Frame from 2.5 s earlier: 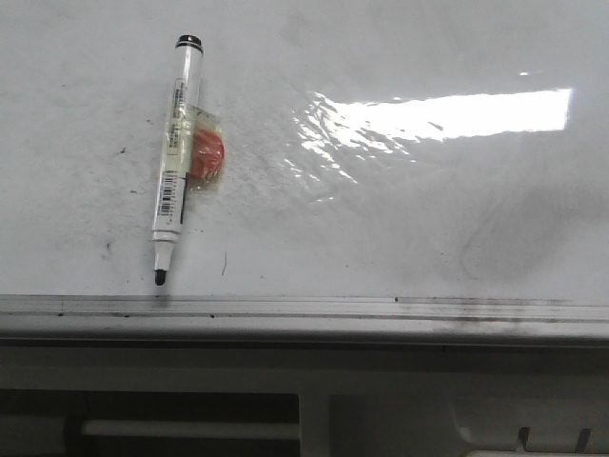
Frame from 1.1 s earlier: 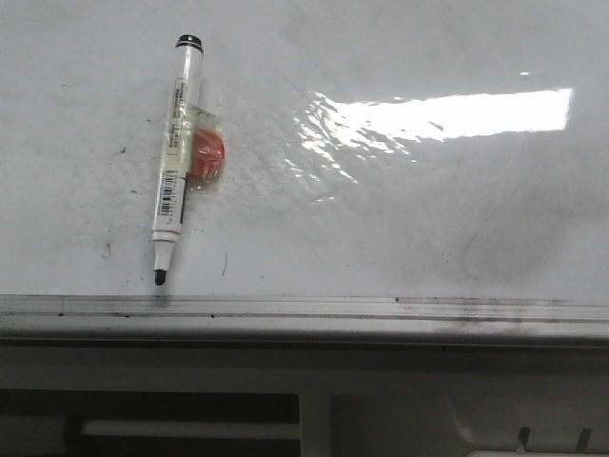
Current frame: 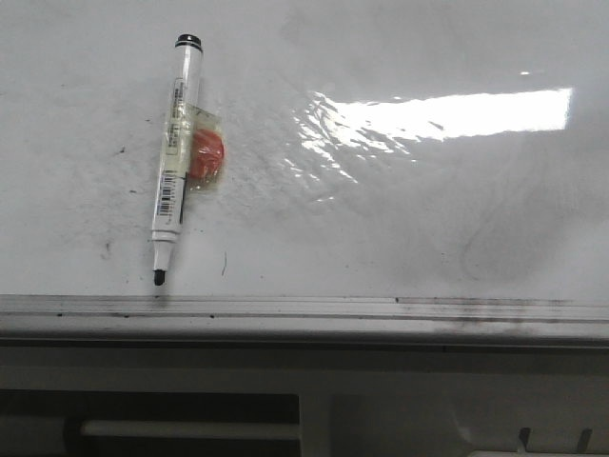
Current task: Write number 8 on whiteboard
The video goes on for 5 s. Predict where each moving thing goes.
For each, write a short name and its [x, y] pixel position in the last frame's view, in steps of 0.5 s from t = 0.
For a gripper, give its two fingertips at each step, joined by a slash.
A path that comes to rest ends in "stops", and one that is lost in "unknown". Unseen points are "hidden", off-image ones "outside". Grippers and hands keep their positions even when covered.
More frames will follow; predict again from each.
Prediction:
white marker with taped red magnet: [179, 157] [179, 157] [179, 159] [187, 133] [208, 38] [284, 26] [355, 10] hidden [464, 2] [476, 10] [519, 52]
left gripper: outside [76, 170]/[30, 191] [193, 206]/[147, 216] [194, 228]/[167, 214] [224, 170]/[197, 164] [175, 136]/[181, 129] [124, 93]/[162, 86] outside outside outside outside
right gripper: outside outside outside outside outside outside outside outside outside [459, 3]/[495, 2] [490, 39]/[522, 38]

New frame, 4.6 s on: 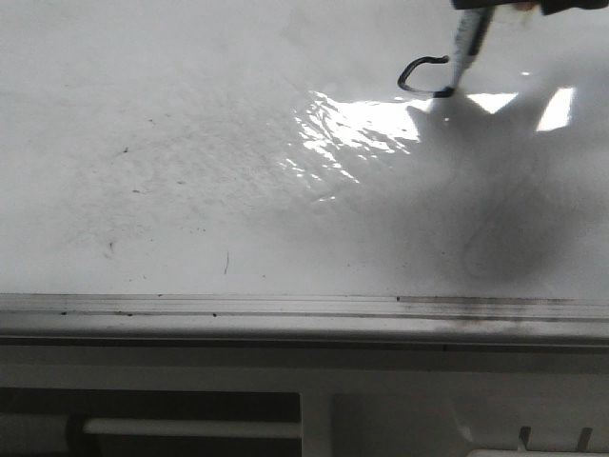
white marker with taped red magnet: [479, 11] [529, 62] [466, 2] [400, 16] [294, 8] [259, 35] [243, 73] [227, 92] [211, 83] [233, 86] [240, 91]
left gripper: outside outside outside outside [291, 49]/[257, 65] [277, 103]/[244, 108] [260, 169]/[227, 163] [242, 193]/[211, 181] [223, 154]/[195, 145] [272, 142]/[204, 144] [129, 62]/[83, 65]
right gripper: [459, 3]/[495, 2] [498, 48]/[529, 48] outside [350, 2]/[395, 0] outside outside outside outside outside outside outside

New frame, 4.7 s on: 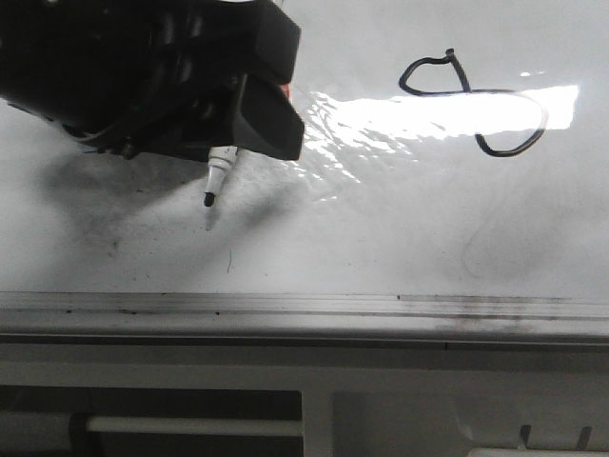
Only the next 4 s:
left gripper: [297, 141]/[204, 149] [17, 10]/[2, 10] outside outside outside outside outside outside outside

